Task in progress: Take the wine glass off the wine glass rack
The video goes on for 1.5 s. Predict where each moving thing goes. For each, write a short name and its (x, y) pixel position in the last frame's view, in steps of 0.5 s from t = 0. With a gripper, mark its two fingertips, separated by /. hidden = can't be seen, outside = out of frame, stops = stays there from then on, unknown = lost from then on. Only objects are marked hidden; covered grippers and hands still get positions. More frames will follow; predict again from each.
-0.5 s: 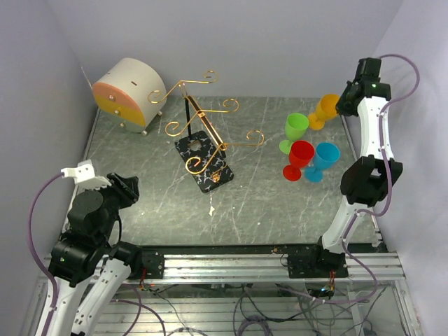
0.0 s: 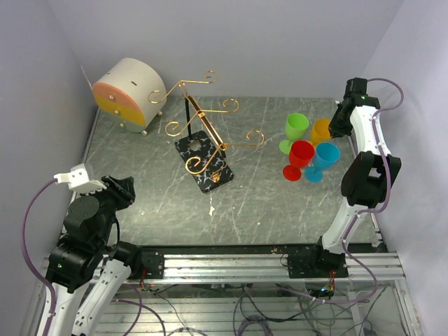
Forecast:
robot's right gripper: (333, 136)/(333, 137) (328, 127)/(340, 133) (324, 113)/(347, 124) (319, 135)/(343, 141)

